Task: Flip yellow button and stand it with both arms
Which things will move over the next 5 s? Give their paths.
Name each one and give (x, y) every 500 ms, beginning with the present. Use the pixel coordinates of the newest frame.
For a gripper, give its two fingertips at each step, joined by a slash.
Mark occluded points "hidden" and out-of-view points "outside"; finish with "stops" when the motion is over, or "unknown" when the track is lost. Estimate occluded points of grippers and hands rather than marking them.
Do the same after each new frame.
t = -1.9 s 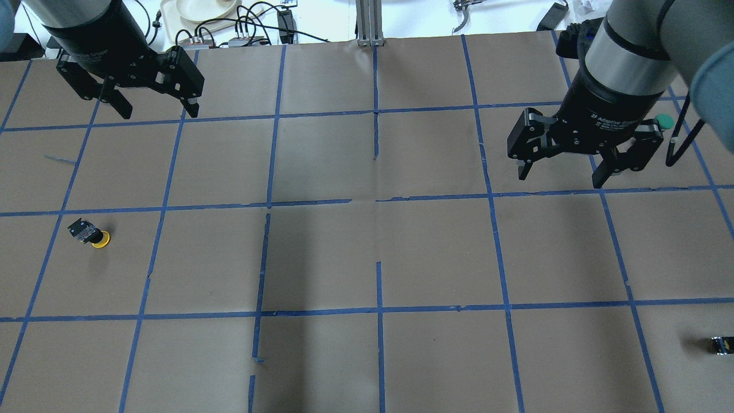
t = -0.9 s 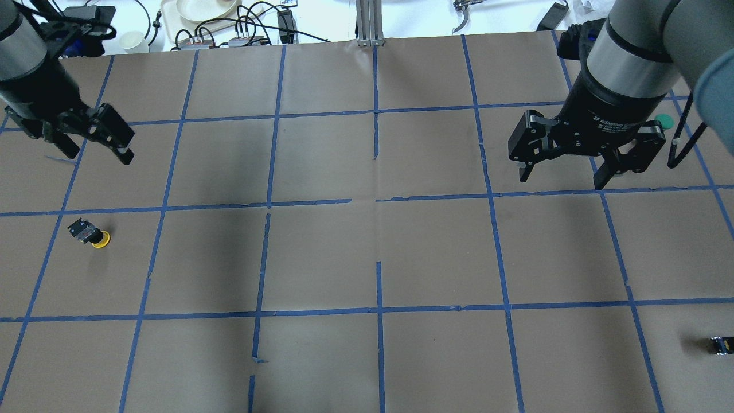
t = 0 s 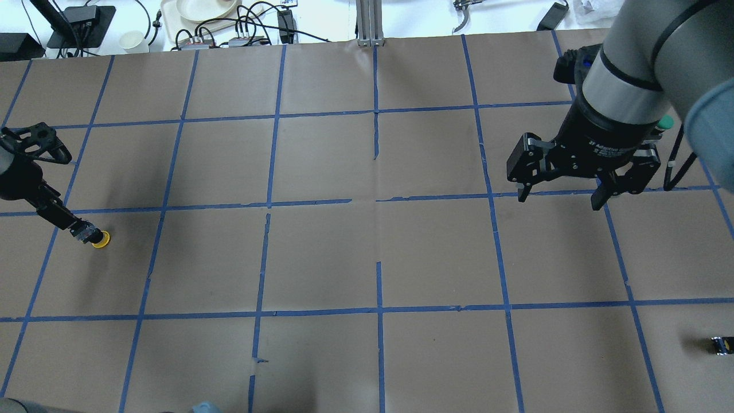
yellow push button: (89, 234) (89, 234) (89, 233) (89, 231) (116, 219) (183, 200) (269, 174) (333, 126) (368, 94) (381, 72) (391, 57)
robot's left gripper: (56, 198)/(78, 225) (66, 214)/(81, 241) (76, 217)/(88, 241) (80, 219)/(89, 236) (93, 213)/(99, 223) (172, 197)/(180, 203) (262, 177)/(271, 174) (324, 131)/(330, 119) (375, 88)/(376, 68) (385, 74)/(384, 52) (385, 67)/(384, 44)
robot's right gripper: (524, 196)/(592, 204) (520, 204)/(584, 212) (519, 203)/(584, 212) (520, 203)/(584, 211) (520, 201)/(585, 210) (534, 208)/(605, 218) (540, 214)/(611, 227) (543, 156)/(603, 189) (493, 88)/(530, 148) (493, 37)/(511, 113) (458, 23)/(474, 106)

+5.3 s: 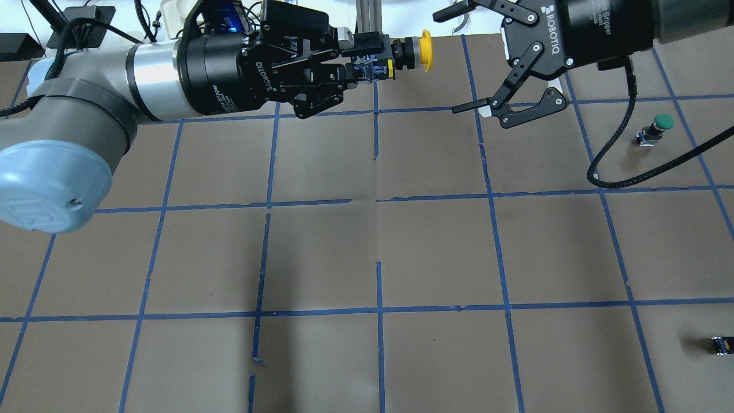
yellow push button: (391, 57) (391, 56) (391, 55) (391, 56) (391, 56) (397, 53) (448, 54) (510, 86) (575, 144) (647, 184) (680, 199)
robot's left gripper: (385, 67)/(384, 44) (385, 66)/(384, 42) (385, 65)/(384, 41) (385, 66)/(384, 42) (385, 67)/(384, 43) (381, 79)/(378, 31) (368, 97)/(371, 41) (319, 126)/(341, 89) (245, 151)/(281, 132) (190, 151)/(237, 143) (144, 149)/(200, 147)
robot's right gripper: (435, 21)/(452, 105) (412, 16)/(429, 103) (408, 11)/(423, 94) (407, 17)/(420, 87) (406, 36)/(413, 75) (408, 34)/(414, 73) (467, 13)/(471, 51) (519, 71)/(529, 100) (580, 129)/(598, 145) (649, 171)/(671, 174) (679, 189)/(700, 185)

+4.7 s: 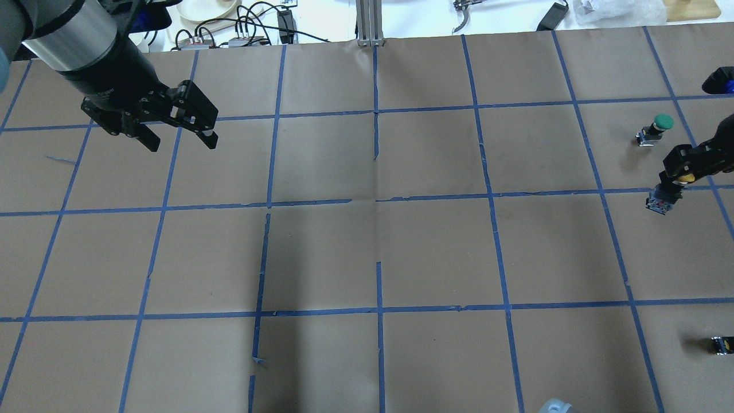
yellow push button: (669, 193) (689, 204) (692, 217) (689, 220) (689, 223) (689, 225) stops
robot's left gripper: (163, 147)/(215, 144) (138, 152)/(195, 150) (131, 148)/(191, 147) (141, 145)/(200, 141) (135, 137)/(195, 133) (136, 131)/(196, 127) (135, 131)/(196, 127) (133, 129)/(194, 123) (133, 128)/(195, 120) (140, 131)/(201, 124) (145, 132)/(206, 130)
robot's right gripper: (665, 179)/(687, 178) (689, 196)/(709, 190) (694, 212)/(712, 203) (692, 216)/(709, 207) (691, 220)/(708, 210) (686, 224)/(702, 215) (688, 229)/(726, 209) (692, 212)/outside (677, 178)/(727, 174) (621, 152)/(679, 158) (554, 166)/(622, 167)

